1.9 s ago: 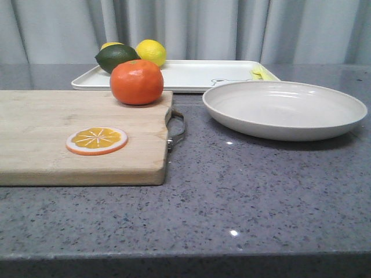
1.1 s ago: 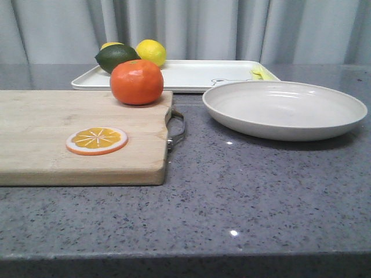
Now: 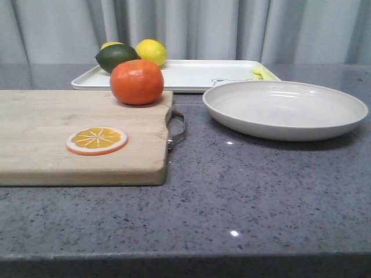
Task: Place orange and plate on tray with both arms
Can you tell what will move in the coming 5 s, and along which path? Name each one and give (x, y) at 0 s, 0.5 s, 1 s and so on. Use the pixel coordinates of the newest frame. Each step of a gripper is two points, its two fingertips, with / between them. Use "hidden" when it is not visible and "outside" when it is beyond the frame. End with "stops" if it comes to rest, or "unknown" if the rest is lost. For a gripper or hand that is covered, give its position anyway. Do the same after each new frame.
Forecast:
robot's left gripper: outside outside outside outside outside (124, 13)/(154, 7) (134, 31)/(164, 29) (136, 50)/(164, 51) (137, 63)/(164, 67) (140, 80)/(167, 85) (141, 81)/(166, 86)

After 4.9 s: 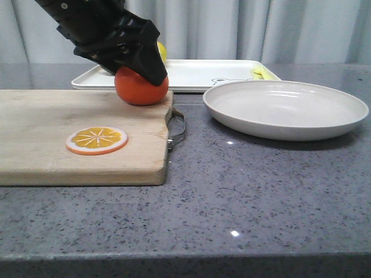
whole orange: (141, 83) (143, 71) (213, 40) (259, 43) (274, 73) (276, 91) (276, 97) stops
robot's left gripper: (141, 81)/(166, 85) (143, 67)/(168, 70) (221, 7)/(253, 7) (252, 45)/(285, 48) (274, 69)/(307, 73) (272, 80)/(308, 86) (271, 74)/(310, 80) outside outside outside outside

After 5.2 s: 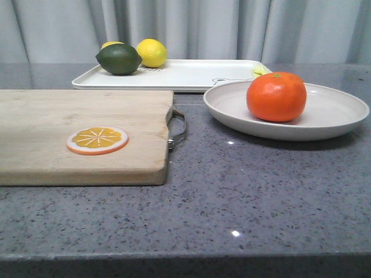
whole orange: (276, 97) (276, 97) (276, 97) (276, 97) (270, 97) (260, 67) (234, 12) (208, 13) (196, 39) (196, 54) (194, 61)
round white plate: (285, 110) (285, 110) (285, 110) (285, 110) (279, 111) (267, 81) (240, 26) (211, 25) (199, 49) (198, 62) (197, 70)
robot's right gripper: outside (349, 58)/outside (337, 91)/outside (327, 113)/(361, 121) (336, 115)/(345, 118) (333, 99)/(336, 100) (297, 6)/(300, 8) (255, 27)/(258, 28) (241, 53)/(243, 54) (240, 71)/(242, 72) (239, 71)/(241, 72)

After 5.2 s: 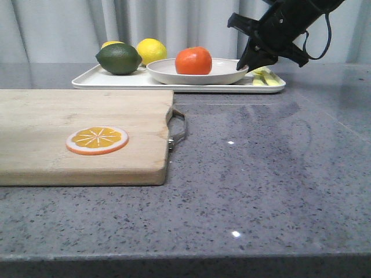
robot's right gripper: (237, 69)/(243, 72) (233, 46)/(246, 53) (282, 8)/(297, 15) outside outside stops

